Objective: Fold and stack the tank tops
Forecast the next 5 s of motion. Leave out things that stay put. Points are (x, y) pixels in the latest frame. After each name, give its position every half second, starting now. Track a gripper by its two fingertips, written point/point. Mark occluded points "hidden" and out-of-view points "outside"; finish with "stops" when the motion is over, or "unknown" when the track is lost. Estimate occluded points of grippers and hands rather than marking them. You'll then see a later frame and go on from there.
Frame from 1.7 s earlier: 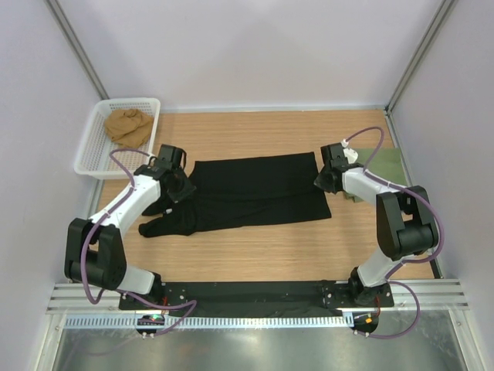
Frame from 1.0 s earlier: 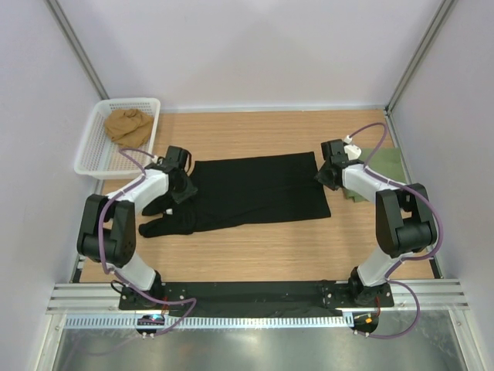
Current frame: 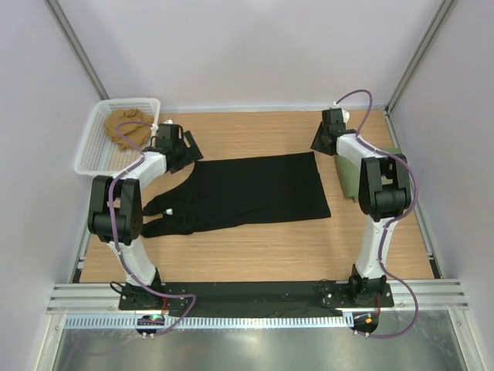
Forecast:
black tank top: (245, 194) (245, 194) (245, 194) (245, 194) (245, 194) (245, 194) (243, 199) (241, 203) (240, 205) stops
robot's left gripper: (185, 166)/(202, 156) (187, 164)/(205, 156) (188, 162)/(205, 155) (194, 163)/(203, 159) (199, 163)/(199, 163) (196, 161)/(196, 161) (195, 173)/(195, 173) (198, 190)/(198, 190) (193, 200)/(193, 200) (192, 209)/(192, 209) (180, 216)/(193, 209)
robot's right gripper: (314, 148)/(322, 151) (311, 152)/(317, 154) (312, 152)/(312, 152) (311, 152)/(311, 152) (309, 152)/(309, 152) (315, 153)/(315, 153) (321, 164)/(321, 164) (324, 181)/(324, 181) (327, 190)/(327, 190) (328, 197)/(328, 197) (329, 196)/(338, 202)

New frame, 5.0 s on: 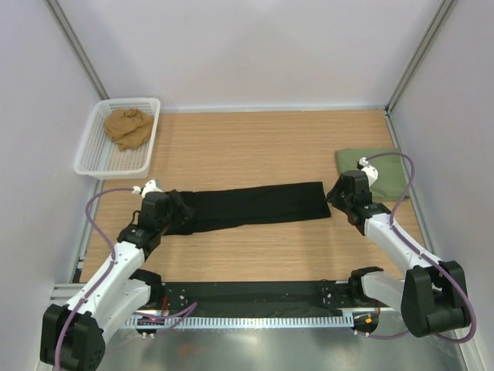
black tank top: (239, 207) (239, 207) (244, 206) (248, 191) stops
white plastic basket: (119, 137) (119, 137) (119, 137) (123, 134) (148, 132) (156, 131) (156, 131) (140, 132) (123, 133) stops
tan tank top: (128, 128) (128, 128) (128, 128) (130, 125) (148, 127) (154, 128) (153, 128) (144, 127) (135, 126) stops
robot's left gripper: (177, 218)/(192, 209) (165, 232)/(179, 214) (167, 213)/(179, 192) (195, 163)/(195, 163) (248, 143)/(248, 143) (249, 132)/(249, 132) (243, 141)/(254, 133) (190, 150)/(204, 140) (195, 157)/(214, 147) (218, 163)/(231, 155) (235, 159)/(242, 154)
robot's right gripper: (329, 194)/(338, 199) (320, 198)/(330, 202) (321, 202)/(324, 204) (310, 216)/(310, 216) (275, 250)/(276, 250) (251, 252)/(254, 252) (238, 253)/(251, 251) (251, 232)/(265, 231) (276, 186)/(288, 189) (266, 164)/(275, 168) (268, 152)/(269, 153)

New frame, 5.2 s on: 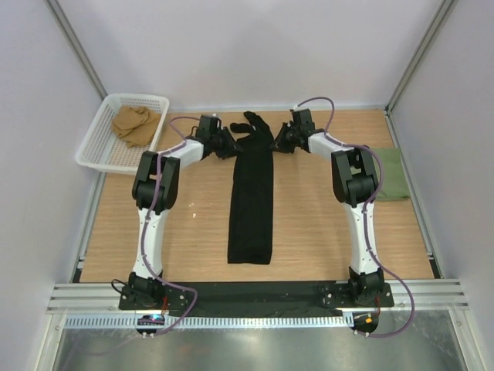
robot's left gripper: (238, 154)/(243, 151) (223, 164)/(236, 156) (199, 213)/(220, 203) (195, 230)/(212, 220) (204, 248)/(222, 239) (216, 253)/(235, 246) (219, 251)/(237, 244) (226, 250)/(235, 247) (235, 250)/(235, 250) (236, 254)/(237, 254) (234, 256)/(234, 256)
robot's right gripper: (270, 149)/(270, 149) (274, 156)/(282, 160) (277, 213)/(288, 216) (267, 242)/(278, 244) (268, 249)/(274, 250) (267, 250)/(276, 252) (269, 252)/(269, 252) (272, 253)/(272, 253) (273, 253)/(273, 253) (272, 254)/(272, 254) (276, 249)/(276, 249)

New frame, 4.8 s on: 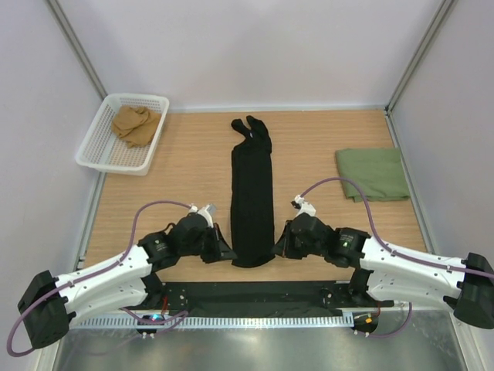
black tank top: (252, 193) (253, 183) (253, 177) (252, 174) (253, 171) stops
robot's left gripper: (236, 256)/(236, 256) (236, 232)/(237, 232) (236, 202)/(236, 202) (236, 184)/(236, 184) (235, 178)/(235, 178) (237, 174)/(237, 174) (224, 175)/(239, 164) (224, 193)/(238, 185) (225, 206)/(240, 201) (230, 206)/(240, 203) (235, 211)/(237, 210)
robot's right gripper: (273, 250)/(273, 250) (273, 223)/(273, 223) (278, 195)/(278, 195) (275, 178)/(275, 178) (273, 170)/(273, 170) (273, 166)/(273, 166) (268, 162)/(281, 165) (272, 180)/(282, 182) (273, 195)/(284, 196) (271, 202)/(280, 202) (275, 209)/(275, 209)

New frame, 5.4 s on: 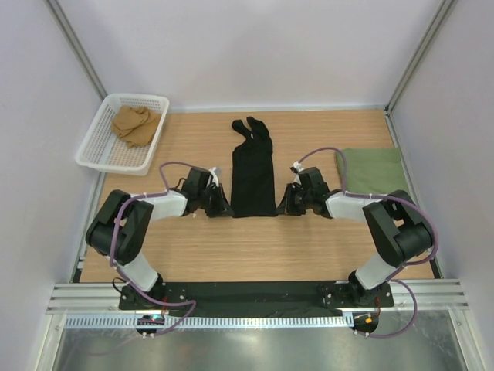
black tank top: (253, 172) (255, 189) (258, 202) (260, 212) (263, 214) (267, 213) (269, 210) (266, 200) (261, 189) (261, 181) (261, 179)
robot's left gripper: (234, 214)/(234, 214) (235, 233)/(235, 233) (236, 251)/(237, 251) (238, 253)/(239, 253) (243, 248)/(243, 248) (248, 238)/(248, 237) (246, 215)/(246, 215) (240, 193)/(240, 192) (233, 169)/(235, 166) (222, 165)/(233, 153) (225, 171)/(238, 162)
robot's right gripper: (277, 212)/(277, 212) (283, 225)/(283, 225) (282, 247)/(282, 247) (287, 240)/(287, 240) (293, 226)/(293, 226) (294, 211)/(294, 211) (295, 189)/(295, 189) (280, 167)/(280, 167) (266, 144)/(268, 144) (268, 147)/(281, 149) (269, 166)/(282, 168)

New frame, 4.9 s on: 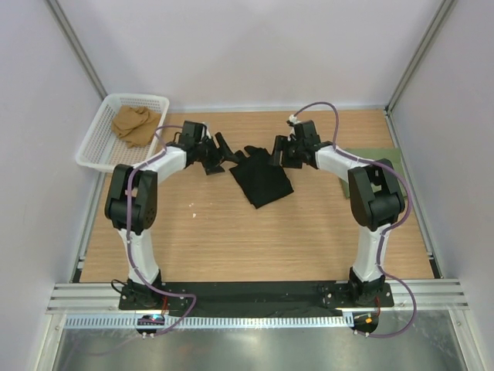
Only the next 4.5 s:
black tank top: (261, 177) (260, 192) (260, 201) (260, 201) (260, 201) (260, 201) (270, 193) (280, 187) (271, 192) (262, 197)
robot's left gripper: (226, 170)/(238, 160) (223, 192)/(236, 184) (231, 186)/(242, 181) (244, 172)/(254, 168) (247, 176)/(254, 173) (252, 176)/(252, 176) (254, 163)/(254, 163) (275, 164)/(275, 164) (258, 165)/(269, 160) (235, 175)/(248, 171)
robot's right gripper: (269, 164)/(282, 166) (270, 210)/(280, 211) (282, 197)/(291, 197) (282, 187)/(291, 188) (282, 186)/(282, 186) (280, 185)/(280, 185) (295, 173)/(295, 173) (306, 178)/(306, 178) (295, 171)/(299, 172) (275, 179)/(285, 180)

